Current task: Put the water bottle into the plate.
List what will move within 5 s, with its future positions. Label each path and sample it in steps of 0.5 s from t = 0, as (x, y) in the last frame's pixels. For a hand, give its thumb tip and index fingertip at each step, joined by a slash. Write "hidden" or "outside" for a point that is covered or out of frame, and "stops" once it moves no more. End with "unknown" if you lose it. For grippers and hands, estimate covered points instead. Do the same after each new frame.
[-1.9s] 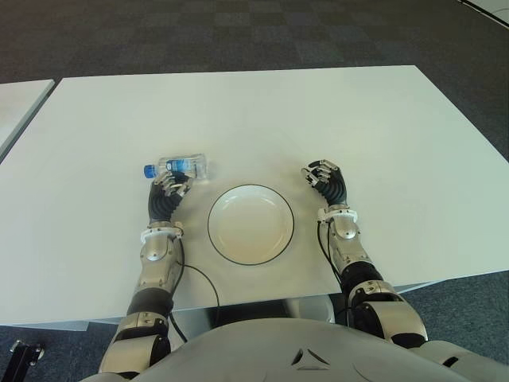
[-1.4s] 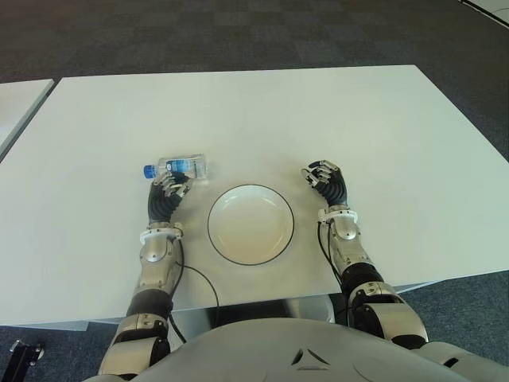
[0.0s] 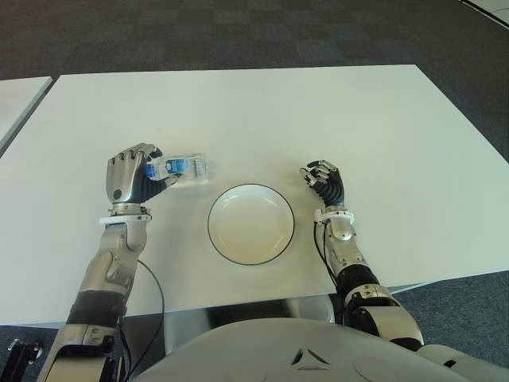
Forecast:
left robot hand: (181, 174)/(161, 154) (185, 166)/(164, 131) (196, 174)/(174, 135) (199, 175)/(179, 139) (202, 176)/(184, 142) (204, 175)/(187, 144) (206, 172)/(189, 145) stops

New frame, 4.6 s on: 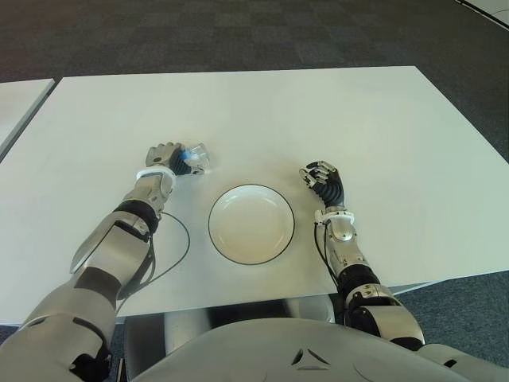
clear water bottle with blue cap: (181, 160) (181, 159) (180, 158) (182, 154) (193, 142) (208, 142) (235, 172) (248, 196) (259, 215) stops
left robot hand: (204, 171)/(185, 147) (203, 170)/(185, 146) (203, 169)/(185, 144) (205, 166)/(187, 140) (218, 156)/(200, 123) (236, 157)/(218, 119) (259, 192)/(251, 151) (266, 217)/(264, 178) (271, 236)/(275, 199) stops

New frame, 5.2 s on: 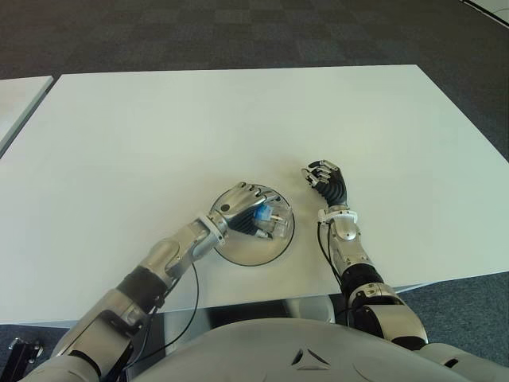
clear water bottle with blue cap: (259, 215) (259, 214) (255, 220) (251, 218) stops
left robot hand: (271, 237)/(279, 197) (274, 240)/(286, 192) (272, 245)/(286, 197) (278, 239)/(290, 184) (282, 232)/(290, 169) (274, 219)/(273, 151) (256, 197)/(242, 129) (206, 185)/(205, 145) (182, 172)/(188, 162) (185, 178)/(181, 178) (201, 182)/(193, 176)

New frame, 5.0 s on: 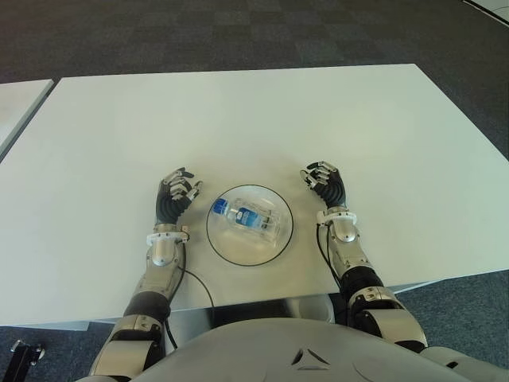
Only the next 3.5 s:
left robot hand: (201, 182)/(193, 176) (202, 182)/(194, 176) (199, 179)/(193, 174) (195, 174)/(191, 170) (192, 169)/(192, 166) (191, 168)/(189, 166) (190, 167)/(187, 165) (188, 166)/(185, 165)

